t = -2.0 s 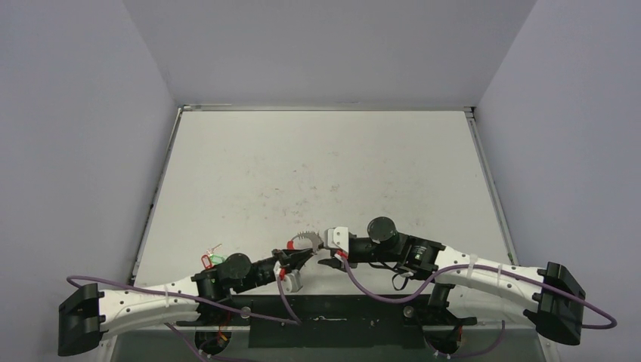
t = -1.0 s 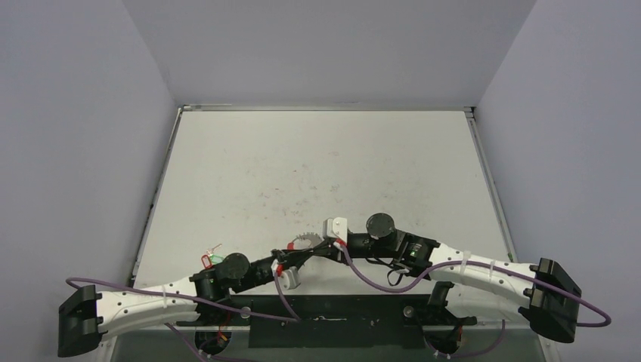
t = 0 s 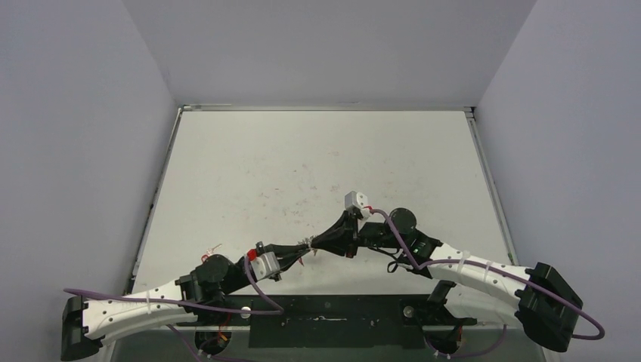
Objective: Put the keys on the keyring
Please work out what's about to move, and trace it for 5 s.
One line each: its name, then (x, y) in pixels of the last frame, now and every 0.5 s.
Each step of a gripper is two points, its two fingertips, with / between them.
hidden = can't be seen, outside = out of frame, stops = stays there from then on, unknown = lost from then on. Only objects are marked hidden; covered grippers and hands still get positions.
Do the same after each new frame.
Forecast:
large metal keyring with red grip: (303, 250) (303, 246) (304, 242) (305, 244) (303, 245) (306, 246) (320, 249) (315, 260) (321, 264) (311, 264) (312, 264)
key with red tag: hidden hidden hidden hidden hidden hidden (327, 258) (319, 262) (322, 260) (315, 260) (313, 261)
robot's right gripper: (312, 242)/(312, 240) (315, 246)/(316, 237) (317, 256)/(315, 240) (316, 261)/(315, 246) (315, 252)/(315, 242) (314, 246)/(315, 243) (321, 235)/(322, 232) (313, 244)/(313, 241) stops

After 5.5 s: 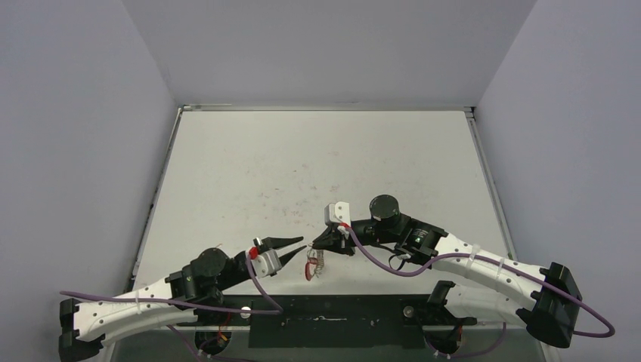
large metal keyring with red grip: (314, 263) (316, 248) (316, 252) (313, 257) (312, 257) (312, 263) (313, 266) (314, 265) stops
key with red tag: (311, 263) (320, 254) (318, 259) (317, 262) (317, 262) (316, 256) (318, 253) stops
robot's left gripper: (303, 238)/(306, 244) (311, 240)/(313, 246) (312, 242)/(313, 245) (312, 241)/(314, 248) (315, 246)/(315, 249) (314, 244)/(315, 246) (310, 240)/(312, 246) (290, 231)/(308, 247) (284, 244)/(303, 249) (288, 252)/(306, 255) (289, 252)/(307, 256)
robot's right gripper: (312, 246)/(312, 243) (312, 245)/(312, 243) (313, 247)/(313, 244) (314, 250)/(314, 248) (316, 252)/(316, 248) (317, 255)/(316, 250) (318, 253)/(318, 248) (335, 225)/(351, 214) (329, 246)/(338, 247) (320, 241)/(329, 244) (323, 241)/(331, 243)

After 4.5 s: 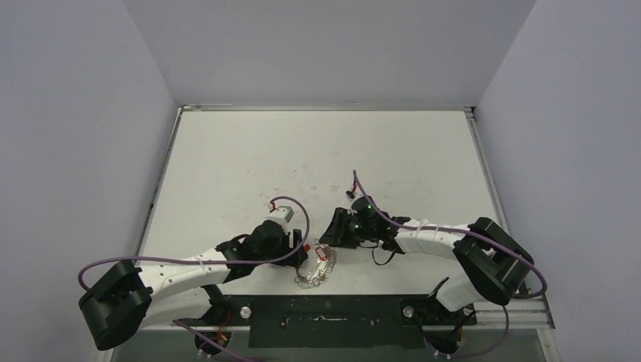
large metal keyring with red grip: (314, 265) (314, 260) (314, 256) (312, 259) (309, 262) (306, 256) stops
key with red tag: (322, 252) (319, 248) (316, 245) (310, 250) (303, 253) (298, 247) stops
key with yellow tag: hidden hidden (322, 272) (323, 267) (324, 259) stops
robot's left gripper: (288, 252)/(306, 255) (289, 252)/(307, 256) (288, 252)/(306, 256) (283, 236)/(299, 242) (284, 233)/(294, 242) (281, 241)/(293, 247) (276, 240)/(289, 246) (272, 241)/(285, 246) stops
robot's right gripper: (320, 242)/(329, 244) (323, 241)/(331, 243) (324, 239)/(326, 239) (317, 220)/(319, 218) (304, 240)/(305, 238) (295, 231)/(296, 228) (298, 230)/(302, 222) (299, 225)/(304, 220) (296, 226)/(300, 222) (297, 230)/(301, 226) (300, 230)/(301, 229)

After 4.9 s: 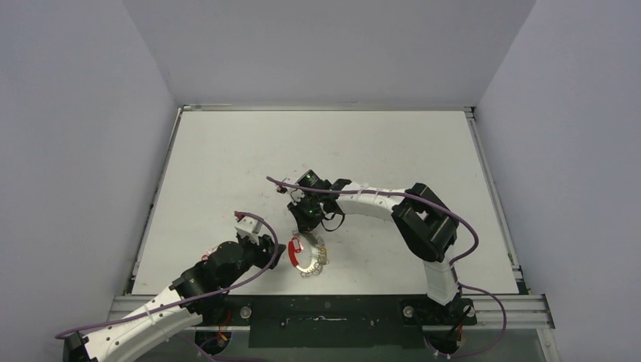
large metal keyring with red grip: (306, 254) (307, 252) (308, 260) (309, 263) (311, 265) (310, 266) (309, 267) (307, 266) (307, 261) (307, 255) (304, 263)
key with red tag: (296, 244) (304, 242) (308, 255) (310, 261) (311, 263) (311, 264) (309, 265) (309, 263) (309, 260) (309, 263) (303, 265)
key with yellow tag: (322, 256) (324, 253) (314, 256) (307, 258) (307, 259) (306, 260) (306, 260) (305, 260) (304, 254) (306, 243) (305, 256)
robot's left gripper: (271, 239)/(284, 245) (275, 233)/(287, 241) (292, 229)/(300, 240) (304, 241)/(306, 247) (305, 245)/(306, 247) (304, 242)/(307, 248) (302, 240)/(305, 247) (302, 240)/(305, 248) (303, 241)/(306, 250) (304, 245)/(306, 250) (300, 240)/(303, 249)
robot's right gripper: (300, 231)/(301, 229) (307, 229)/(308, 227) (309, 243)/(309, 240) (307, 248)/(307, 245) stops

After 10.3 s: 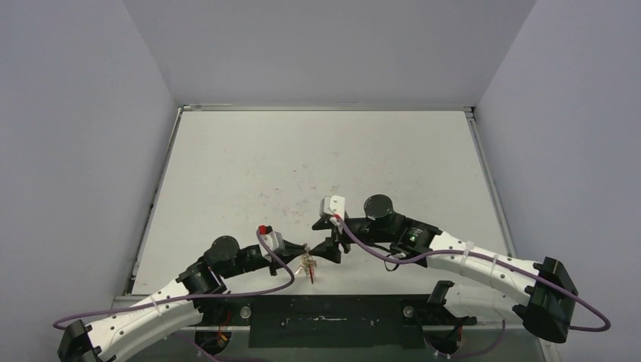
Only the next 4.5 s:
large metal keyring with red grip: (309, 266) (305, 264) (258, 244) (218, 228) (207, 230) (202, 232) (205, 233) (233, 236) (300, 238) (301, 239)
key with red tag: (311, 266) (307, 266) (260, 243) (219, 224) (206, 223) (203, 226) (208, 229) (222, 230) hidden hidden
key with yellow tag: (304, 261) (301, 261) (253, 246) (213, 235) (203, 241) (199, 244) (206, 241) (227, 249) (311, 238) (311, 241)
key with green tag: hidden hidden hidden (217, 261) (217, 261) (217, 261) (227, 259) (274, 239) (319, 223) (332, 239)
robot's left gripper: (305, 248)/(306, 250) (304, 250)/(305, 252) (273, 218)/(274, 220) (200, 204)/(202, 206) (182, 210)/(185, 211) (184, 211)/(187, 212) (187, 213)/(189, 214) (223, 214)/(225, 215) (290, 227)/(291, 229) (289, 227)/(290, 228)
robot's right gripper: (309, 251)/(312, 228) (317, 245)/(324, 215) (317, 203)/(340, 186) (273, 237)/(286, 225) (231, 261)/(236, 253) (223, 262)/(227, 255) (230, 260)/(230, 259) (276, 229)/(277, 228) (321, 222)/(322, 221) (334, 231)/(335, 229)

